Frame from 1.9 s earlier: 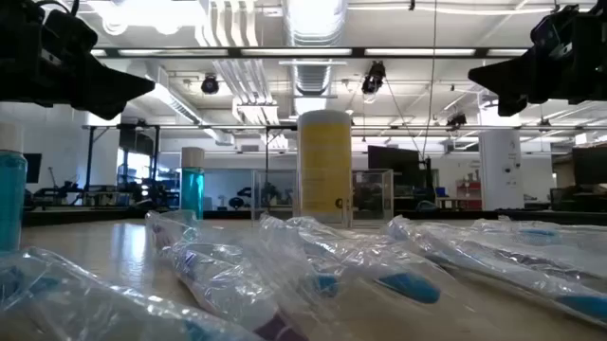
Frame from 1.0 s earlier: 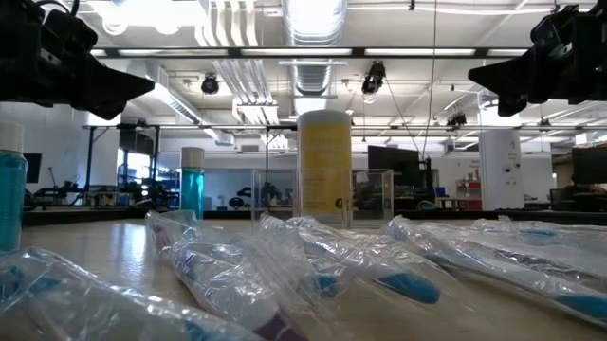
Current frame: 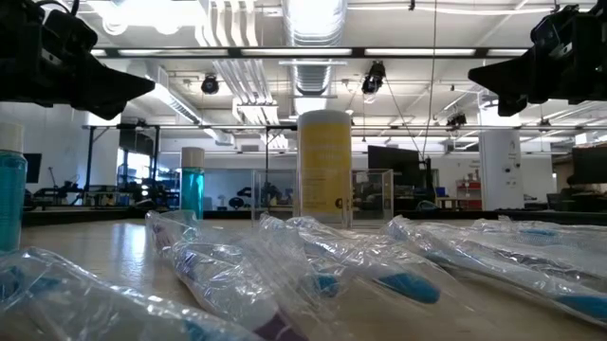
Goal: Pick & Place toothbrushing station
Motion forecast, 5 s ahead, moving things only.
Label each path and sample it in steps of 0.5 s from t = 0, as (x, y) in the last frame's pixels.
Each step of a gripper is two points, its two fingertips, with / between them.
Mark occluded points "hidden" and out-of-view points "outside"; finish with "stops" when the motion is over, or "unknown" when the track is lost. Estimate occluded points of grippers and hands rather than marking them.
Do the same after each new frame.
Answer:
robot's left gripper: (149, 90)/(149, 90) (149, 90)/(149, 90) (149, 90)/(148, 89) (149, 90)/(148, 90) (149, 90)/(148, 89) (149, 90)/(149, 90) (149, 90)/(148, 90) (149, 90)/(148, 89) (149, 89)/(149, 89) (146, 29)/(145, 29) (158, 79)/(158, 79)

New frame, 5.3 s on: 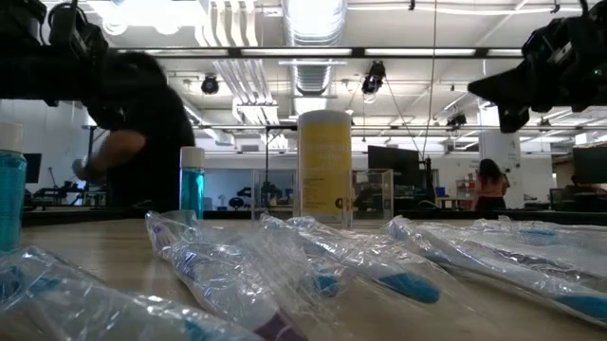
small blue mouthwash bottle: (193, 185) (193, 185) (193, 185) (193, 185) (193, 185) (193, 185) (193, 185) (193, 185) (193, 185) (187, 184) (195, 132)
robot's left gripper: (164, 90)/(164, 90) (159, 46)/(159, 46) (158, 70)/(158, 70) (163, 55)/(163, 54) (198, 94)/(189, 91) (214, 98)/(191, 92) (215, 134)/(188, 132) (214, 154)/(187, 153) (213, 162)/(187, 161) (206, 160)/(188, 160) (200, 104)/(187, 101)
robot's right gripper: (468, 89)/(468, 90) (466, 89)/(465, 89) (464, 81)/(464, 81) (460, 90)/(460, 90) (459, 97)/(459, 97) (459, 97)/(459, 97) (459, 105)/(459, 105) (459, 107)/(459, 108) stops

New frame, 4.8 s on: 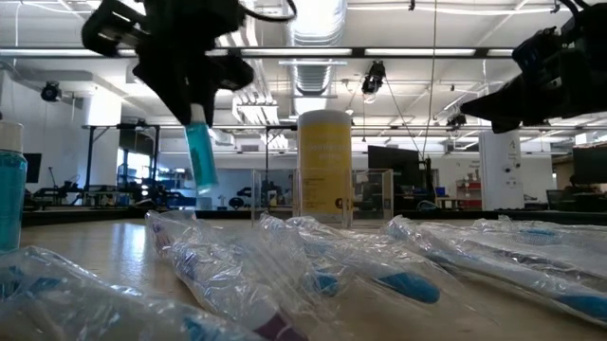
small blue mouthwash bottle: (201, 151) (184, 96) (200, 74) (199, 70) (213, 70) (232, 71) (256, 84) (287, 116) (311, 147) (311, 169) (310, 188)
robot's left gripper: (209, 120)/(195, 117) (180, 74)/(168, 67) (180, 64)/(175, 57) (176, 66)/(174, 61) (182, 67)/(181, 61) (202, 56)/(200, 51) (254, 64)/(252, 61) (296, 101)/(294, 98) (301, 126)/(300, 124) (302, 142)/(302, 141) (303, 162)/(304, 161)

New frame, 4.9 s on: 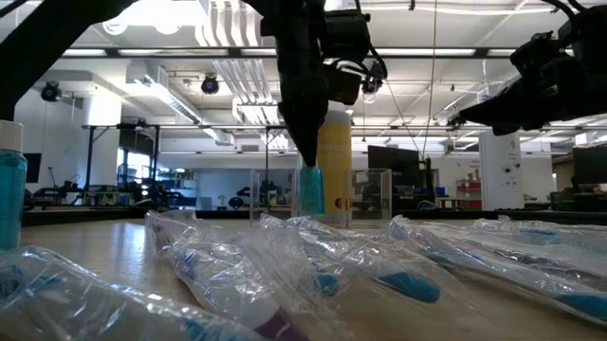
robot's left gripper: (304, 160)/(304, 160) (305, 170)/(305, 170) (305, 173)/(305, 173) (302, 175)/(303, 176) (305, 163)/(306, 162) (287, 72)/(286, 67) (228, 3)/(228, 2) (175, 20)/(175, 20) (151, 17)/(151, 17) (144, 28)/(142, 28) (140, 20)/(139, 19)

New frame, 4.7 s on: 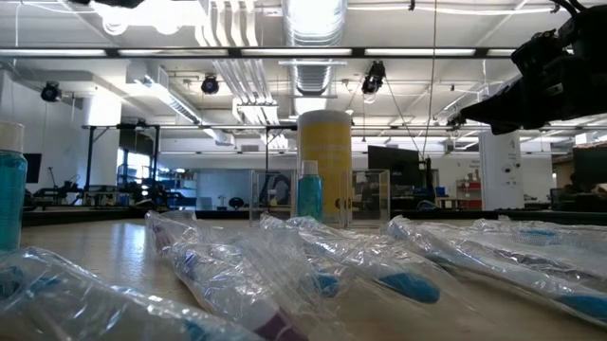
small blue mouthwash bottle: (9, 188) (9, 188) (9, 188) (9, 188) (9, 188) (9, 188) (9, 188) (9, 188) (9, 188) (19, 174) (44, 139)
robot's left gripper: (144, 5)/(141, 4) (130, 35)/(127, 35) (135, 56)/(120, 58) (129, 50)/(77, 57) (80, 74)/(14, 83) (52, 93)/outside (61, 114)/outside (65, 124)/outside (58, 132)/outside (37, 134)/outside (45, 127)/(9, 128)

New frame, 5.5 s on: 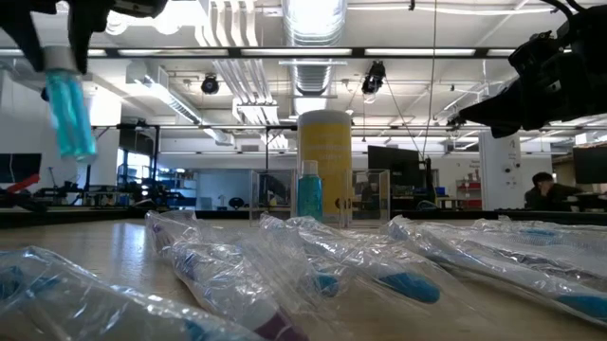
small blue mouthwash bottle: (69, 105) (119, 60) (188, 42) (255, 60) (306, 110) (310, 141) (311, 153) (308, 172) (304, 184) (299, 189) (297, 192)
clear acrylic organizer: (320, 199) (320, 199) (320, 199) (320, 199) (320, 199) (320, 199) (320, 199) (317, 199) (313, 199) (309, 199) (306, 199)
robot's left gripper: (94, 64)/(66, 62) (127, 20)/(107, 15) (182, 19)/(173, 11) (240, 38)/(237, 31) (301, 85)/(301, 83) (301, 115)/(302, 113) (304, 127)/(306, 125) (299, 145)/(302, 143) (297, 154)/(300, 153) (292, 163)/(294, 163) (292, 165)/(294, 164)

